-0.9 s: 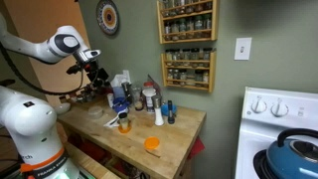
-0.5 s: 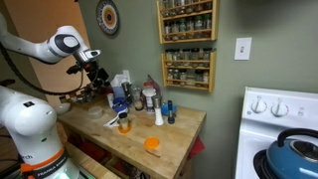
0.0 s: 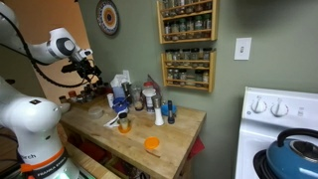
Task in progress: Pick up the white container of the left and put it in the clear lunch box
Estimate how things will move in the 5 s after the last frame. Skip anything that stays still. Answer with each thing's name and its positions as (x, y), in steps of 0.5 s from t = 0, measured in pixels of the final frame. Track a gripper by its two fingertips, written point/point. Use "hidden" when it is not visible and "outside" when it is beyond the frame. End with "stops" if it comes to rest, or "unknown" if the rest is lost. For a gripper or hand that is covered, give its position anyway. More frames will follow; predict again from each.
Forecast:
white cylindrical container: (111, 100) (111, 100) (111, 100) (111, 100) (111, 100) (111, 100) (108, 100) (100, 98) (92, 97) (89, 100) (91, 101)
gripper: (102, 80)/(91, 82) (104, 82)/(93, 83) (105, 87)/(95, 87) (107, 91)/(97, 91) (113, 93)/(103, 93) (114, 96)/(105, 95) (114, 97)/(108, 96) (107, 91)/(102, 90) (94, 89)/(88, 87) (93, 96)/(87, 95) (96, 97)/(90, 95)

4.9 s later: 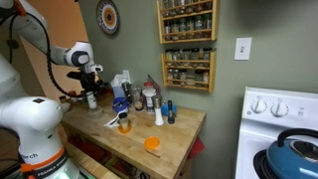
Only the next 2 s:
white cylindrical container: (91, 100) (91, 102) (92, 104) (94, 108) (95, 110)

